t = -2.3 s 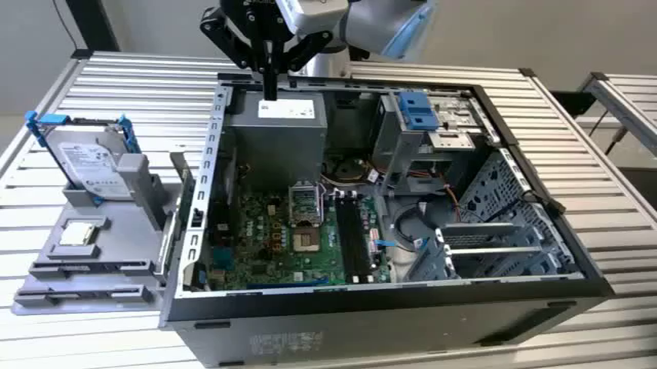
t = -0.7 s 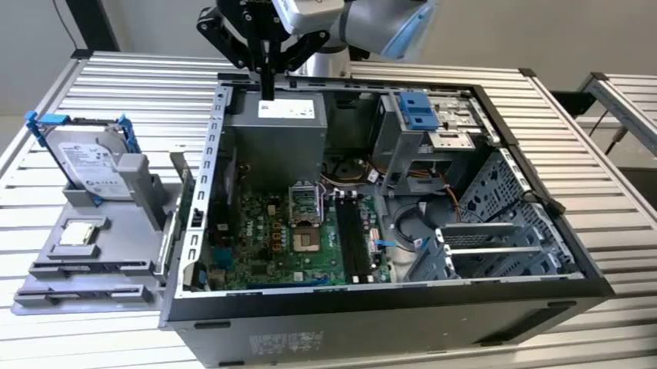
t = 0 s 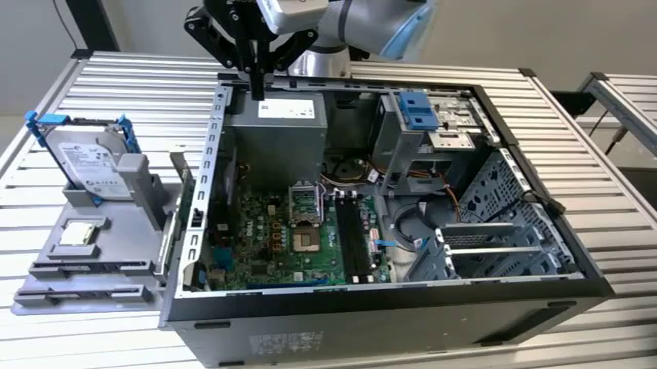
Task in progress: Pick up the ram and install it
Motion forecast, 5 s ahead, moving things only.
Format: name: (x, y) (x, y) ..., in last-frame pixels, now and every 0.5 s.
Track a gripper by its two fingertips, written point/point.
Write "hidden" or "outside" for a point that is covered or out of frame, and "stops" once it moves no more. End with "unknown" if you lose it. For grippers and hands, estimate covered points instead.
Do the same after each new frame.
black robot gripper: (255, 99)/(262, 99) (242, 99)/(250, 99) (231, 99)/(238, 99) (220, 98)/(227, 98) (208, 98)/(216, 98) (198, 98)/(205, 98) (184, 98)/(192, 98) (169, 98)/(177, 98) (154, 97)/(162, 97) (138, 97)/(147, 97) (123, 97)/(131, 97)

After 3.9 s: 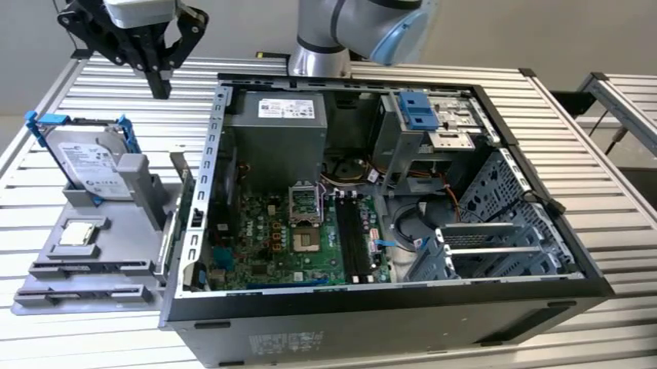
black robot gripper: (157, 97)/(165, 97) (141, 97)/(150, 97) (126, 97)/(134, 97) (110, 97)/(119, 97) (94, 97)/(104, 97) (79, 97)/(88, 97) (68, 97)/(77, 97) (60, 98)/(69, 98) (52, 99)/(61, 99) (44, 100)/(53, 100) (36, 101)/(46, 101)

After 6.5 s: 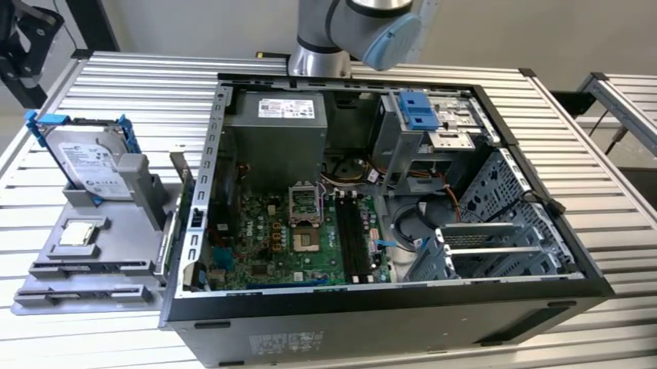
black robot gripper: (28, 107)/(38, 107) (20, 115)/(31, 115) (13, 123)/(23, 123) (7, 131)/(16, 131) (3, 140)/(8, 140) (0, 150)/(0, 150) outside outside outside outside outside

